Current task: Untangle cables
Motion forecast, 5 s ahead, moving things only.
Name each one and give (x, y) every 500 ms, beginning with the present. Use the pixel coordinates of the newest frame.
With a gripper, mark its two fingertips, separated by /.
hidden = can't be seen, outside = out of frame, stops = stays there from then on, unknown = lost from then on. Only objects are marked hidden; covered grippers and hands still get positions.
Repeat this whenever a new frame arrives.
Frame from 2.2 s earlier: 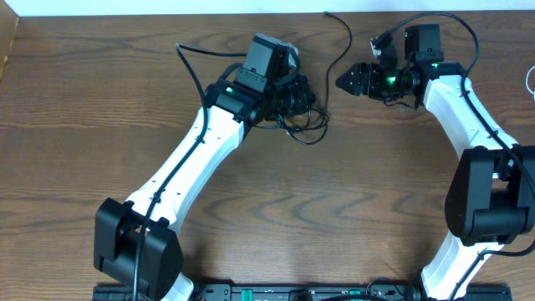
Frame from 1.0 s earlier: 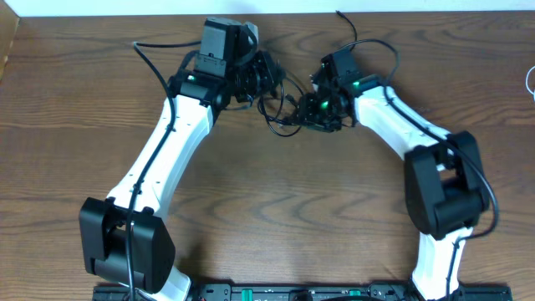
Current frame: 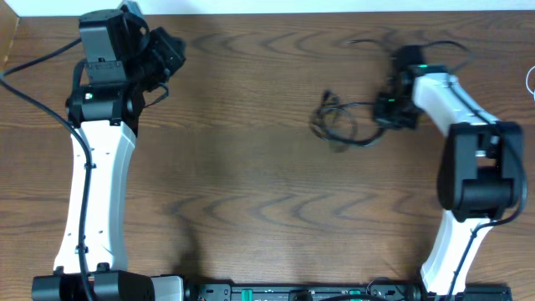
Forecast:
short black cable: (358, 113) (373, 111) (363, 109) (363, 112) (355, 115) (334, 115) (321, 114) (318, 117) (357, 99) (395, 89) (390, 100)
long black cable: (343, 124) (358, 120) (347, 118) (348, 121) (335, 121) (310, 110) (300, 99) (301, 107) (299, 82) (301, 70) (310, 93)
robot's left gripper: (179, 47)/(180, 46) (195, 68)/(203, 63) (298, 102)/(320, 97) (343, 120)/(362, 115) (336, 128)/(338, 128) (312, 73)/(314, 73) (301, 42)/(302, 42) (313, 53)/(315, 53) (248, 38)/(249, 38) (207, 37)/(208, 36) (214, 70)/(223, 64)
robot's right gripper: (386, 124)/(387, 124) (383, 116)/(383, 116) (375, 115)/(376, 115) (374, 115)/(376, 116) (373, 117)/(376, 118) (366, 114)/(378, 118) (341, 83)/(358, 81) (298, 84)/(307, 76) (373, 74)/(373, 74) (435, 85)/(435, 85) (390, 86)/(390, 86)

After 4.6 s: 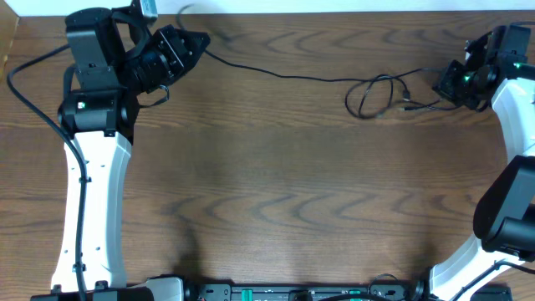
short black cable: (401, 94) (387, 101) (372, 109) (369, 111) (369, 111) (368, 111) (358, 109) (349, 107) (330, 109) (313, 109) (306, 106)
long black cable: (305, 78) (311, 96) (317, 115) (314, 113) (316, 110) (318, 110) (326, 109) (334, 107) (313, 100) (291, 93) (287, 89)
robot's left gripper: (206, 40)/(207, 39) (209, 78)/(225, 68) (288, 92)/(307, 84) (331, 114)/(346, 106) (331, 120)/(342, 115) (327, 117)/(332, 115) (318, 117)/(319, 117) (318, 82)/(320, 82) (271, 56)/(273, 56) (273, 53)/(274, 53) (272, 38)/(274, 37)
robot's right gripper: (435, 86)/(435, 86) (381, 87)/(381, 87) (381, 90)/(381, 90) (382, 92)/(382, 92) (382, 93)/(382, 93) (382, 93)/(382, 93) (393, 94)/(393, 94) (389, 92)/(389, 92) (383, 90)/(401, 93) (332, 79)/(353, 68) (305, 93)/(322, 80)

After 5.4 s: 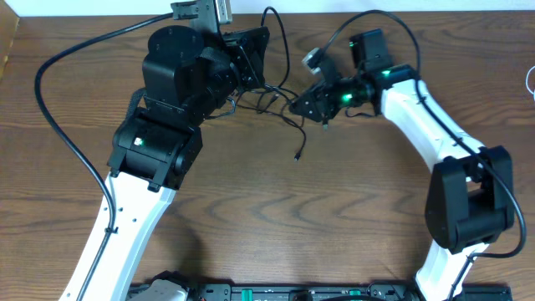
short black cable: (288, 107) (288, 102) (351, 85) (405, 77) (518, 79) (532, 182) hidden (527, 130) (527, 130) hidden hidden
long black cable: (273, 84) (261, 55) (163, 67) (138, 110) (171, 109) (207, 99) (229, 95) (265, 101) (304, 105) (332, 84) (359, 63)
robot's left gripper: (263, 32)/(265, 32) (203, 6)/(205, 5) (71, 40)/(72, 38) (83, 54)/(84, 52) (154, 48)/(156, 48) (200, 45)/(201, 45) (216, 43)/(217, 42) (269, 55)/(271, 55) (285, 82)/(286, 82) (280, 91)/(281, 92) (278, 89)/(285, 93)
robot's right gripper: (290, 108)/(301, 98) (323, 92)/(323, 92) (411, 91)/(411, 91) (465, 58)/(465, 58) outside outside outside (387, 36)/(409, 23) (309, 84)/(319, 53) (298, 96)/(299, 68) (311, 31)/(311, 31)

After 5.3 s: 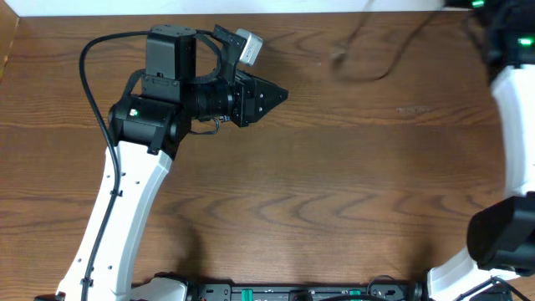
long black cable: (376, 50) (504, 27) (502, 38) (483, 52) (466, 49) stops
robot's left gripper: (278, 90)/(286, 94) (278, 88)/(286, 93) (278, 88)/(286, 93) (278, 88)/(286, 93) (234, 71)/(274, 82) (223, 68)/(266, 78) (222, 68)/(265, 78) (222, 68)/(265, 78) (222, 68)/(265, 78) (220, 79)/(263, 88) (170, 93)/(216, 96)
robot's right gripper: outside outside (502, 18)/outside outside (388, 18)/(419, 22) (405, 85)/(452, 82) (432, 106)/(494, 95) (395, 166)/(445, 156) (391, 172)/(438, 163) stops

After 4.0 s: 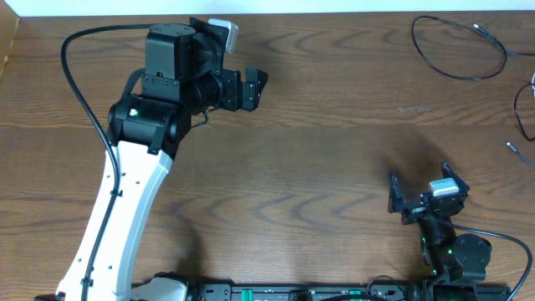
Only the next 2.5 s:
robot's left gripper: (222, 68)/(265, 78) (220, 79)/(263, 88) (170, 93)/(216, 96) (154, 160)/(199, 159) (155, 173)/(198, 170) (153, 172)/(197, 169)

